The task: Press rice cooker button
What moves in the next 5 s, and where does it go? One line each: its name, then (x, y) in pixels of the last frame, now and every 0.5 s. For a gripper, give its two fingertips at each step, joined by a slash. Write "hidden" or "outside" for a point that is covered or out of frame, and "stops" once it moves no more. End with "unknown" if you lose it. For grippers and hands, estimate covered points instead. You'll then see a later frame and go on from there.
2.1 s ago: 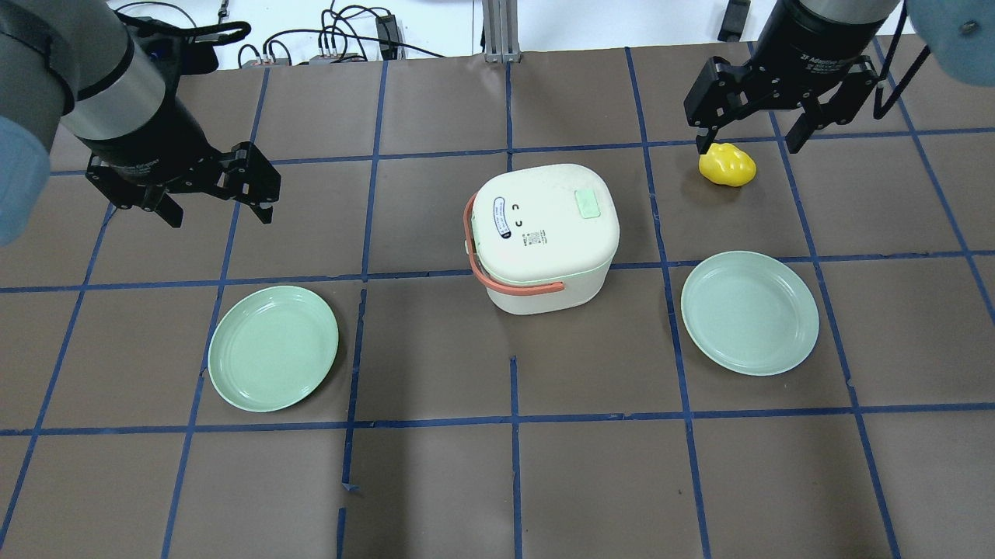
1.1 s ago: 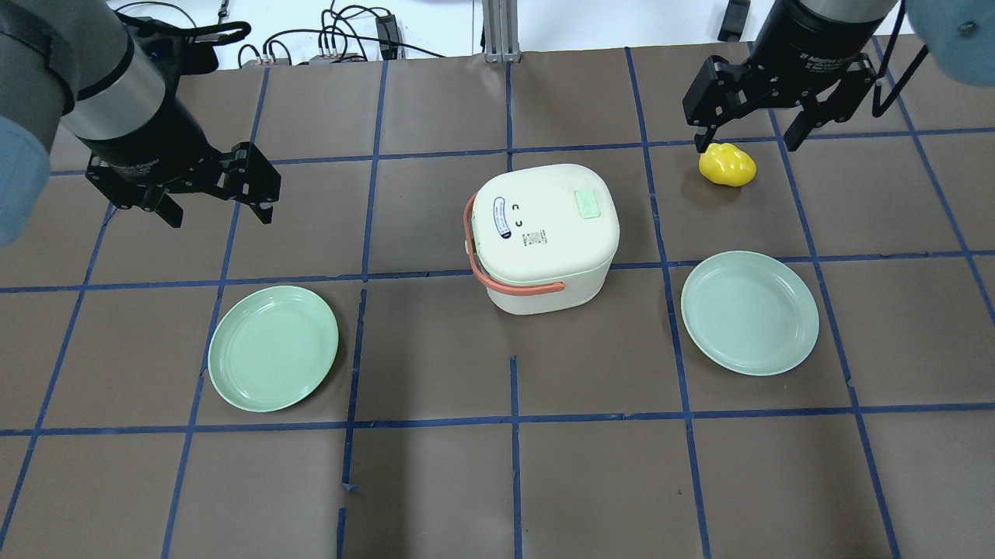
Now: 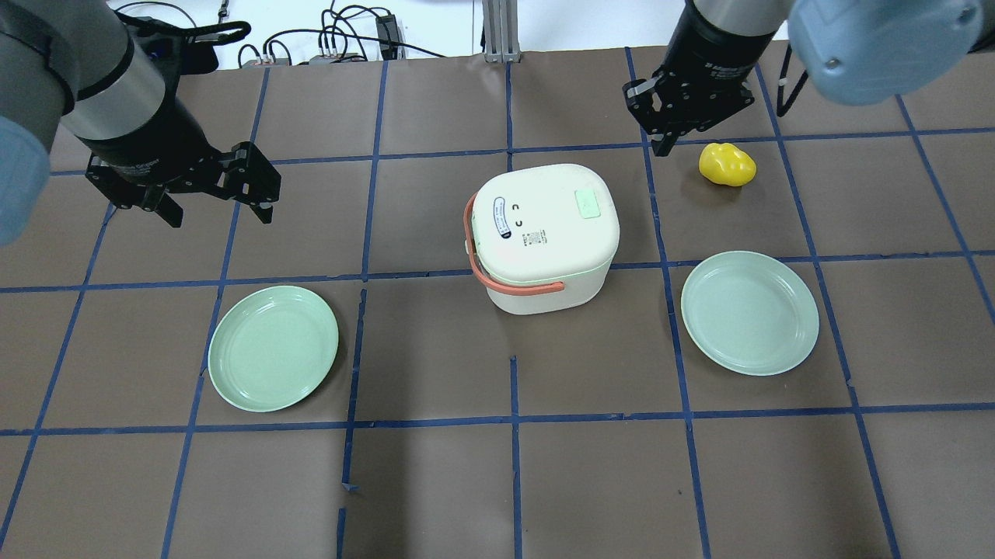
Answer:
robot's right gripper: (660, 150)/(660, 150) (607, 161)/(607, 161) (595, 169)/(596, 169) (594, 183)/(594, 183) (594, 186)/(595, 186) (595, 186)/(595, 186) (594, 186)/(595, 186) (594, 195)/(594, 195) (595, 198)/(596, 198) (592, 199)/(592, 199) (587, 204)/(587, 204)

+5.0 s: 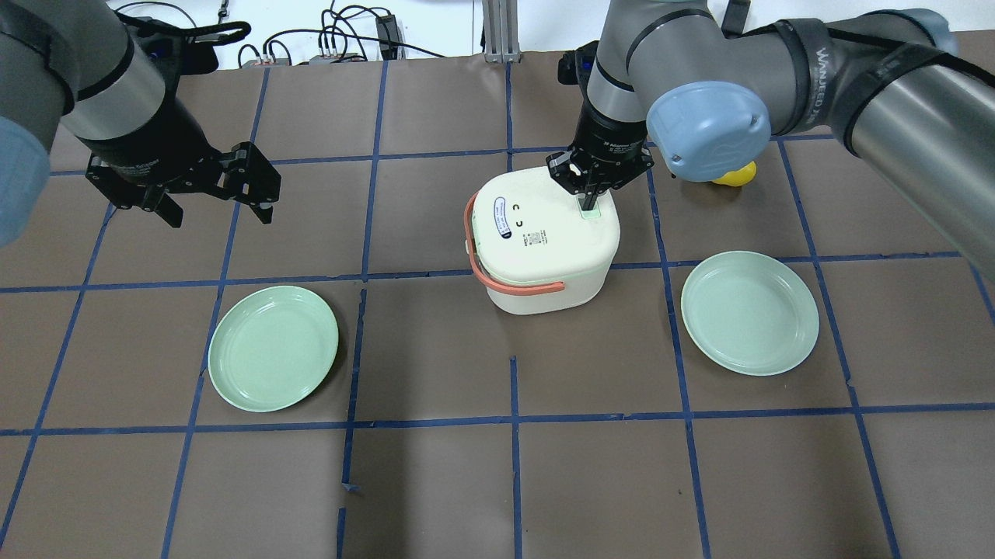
robot's right gripper: (586, 204)/(586, 204) (591, 203)/(591, 203) (590, 202)/(590, 202) (589, 202)/(590, 202) (589, 203)/(589, 203) (587, 202)/(587, 202) (594, 184)/(600, 184) (615, 137)/(677, 133) (672, 98)/(750, 100) (700, 98)/(780, 99) (701, 110)/(783, 111)

